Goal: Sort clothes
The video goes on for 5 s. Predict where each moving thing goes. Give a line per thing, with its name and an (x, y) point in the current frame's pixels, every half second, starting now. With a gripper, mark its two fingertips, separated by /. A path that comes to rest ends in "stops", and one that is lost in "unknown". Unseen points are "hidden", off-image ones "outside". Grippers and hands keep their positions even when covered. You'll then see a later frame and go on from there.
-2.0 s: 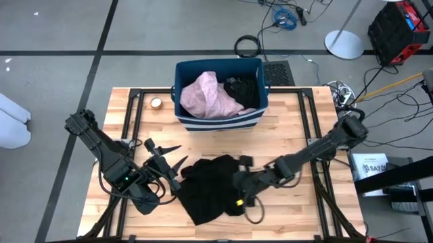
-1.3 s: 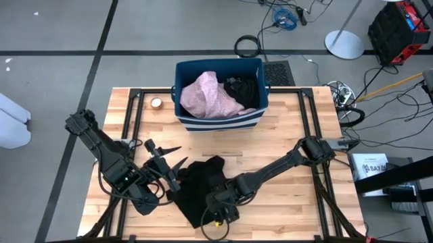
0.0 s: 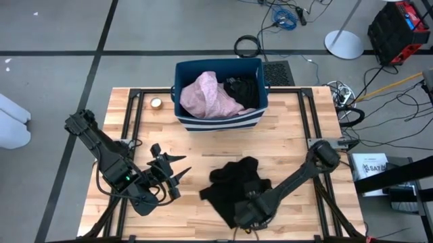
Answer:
black garment: (237, 191) (240, 190) (235, 190) (235, 189) (235, 189) (243, 190) (238, 178) (232, 151) (235, 118) (247, 98) (273, 78)
robot's right gripper: (255, 212)/(252, 199) (251, 208)/(252, 196) (238, 214)/(239, 201) (238, 210)/(239, 198) (241, 209)/(242, 200) (249, 207)/(250, 205) (248, 179)/(248, 177) (242, 134)/(243, 132) (246, 91)/(246, 89) (276, 52)/(276, 50) (306, 22)/(306, 20)

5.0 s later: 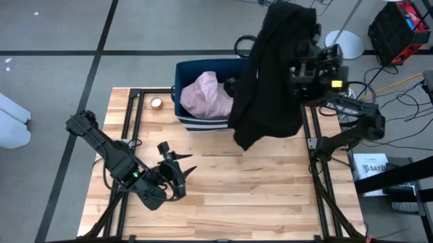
black garment: (273, 78) (235, 73) (213, 79) (222, 73) (232, 62) (225, 76) (218, 89) (218, 91) (221, 91) stops
robot's left gripper: (192, 154)/(197, 165) (196, 155)/(200, 166) (196, 156)/(199, 166) (195, 158)/(199, 168) (195, 153)/(199, 163) (197, 151)/(201, 161) (197, 151)/(201, 161) (196, 154)/(200, 165) (199, 150)/(204, 161) (202, 148)/(206, 159) (203, 145)/(207, 156)
robot's right gripper: (306, 22)/(306, 20) (229, 13)/(229, 11) (191, 22)/(192, 20) outside outside (213, 15)/(213, 14) (212, 78)/(213, 77) (229, 99)/(229, 98) (230, 98)/(231, 94) (231, 88)/(234, 80) (239, 87)/(241, 78)

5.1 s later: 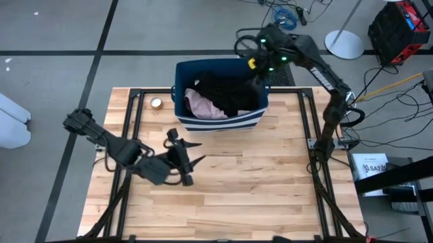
robot's left gripper: (202, 143)/(206, 155) (184, 129)/(187, 141) (158, 110)/(162, 122) (144, 106)/(147, 115) (152, 119)/(154, 128) (153, 124)/(154, 132) (158, 136)/(157, 146) (164, 150)/(160, 159) (165, 157)/(160, 166) (166, 161)/(162, 170) (167, 161)/(163, 169)
robot's right gripper: (243, 87)/(244, 78) (278, 85)/(278, 73) (309, 102)/(309, 89) (294, 119)/(294, 109) (283, 123)/(280, 114) (281, 125)/(278, 116) (280, 129)/(276, 120) (271, 131)/(269, 123) (266, 137)/(264, 129) (263, 135)/(263, 126) (265, 133)/(265, 126)

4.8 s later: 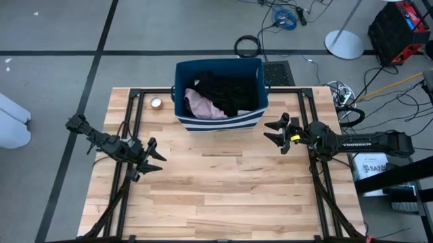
robot's left gripper: (167, 161)/(163, 169) (167, 160)/(163, 169) (167, 160)/(163, 168) (168, 156)/(165, 165) (168, 153)/(166, 162) (168, 153)/(166, 162) (168, 150)/(167, 159) (169, 128)/(171, 136) (167, 122)/(170, 130) stops
robot's right gripper: (263, 133)/(263, 125) (266, 134)/(267, 128) (267, 143)/(267, 136) (266, 149)/(267, 142) (267, 154)/(267, 147) (267, 154)/(267, 147) (271, 150)/(270, 144) (273, 148)/(272, 141) (273, 145)/(272, 139) stops

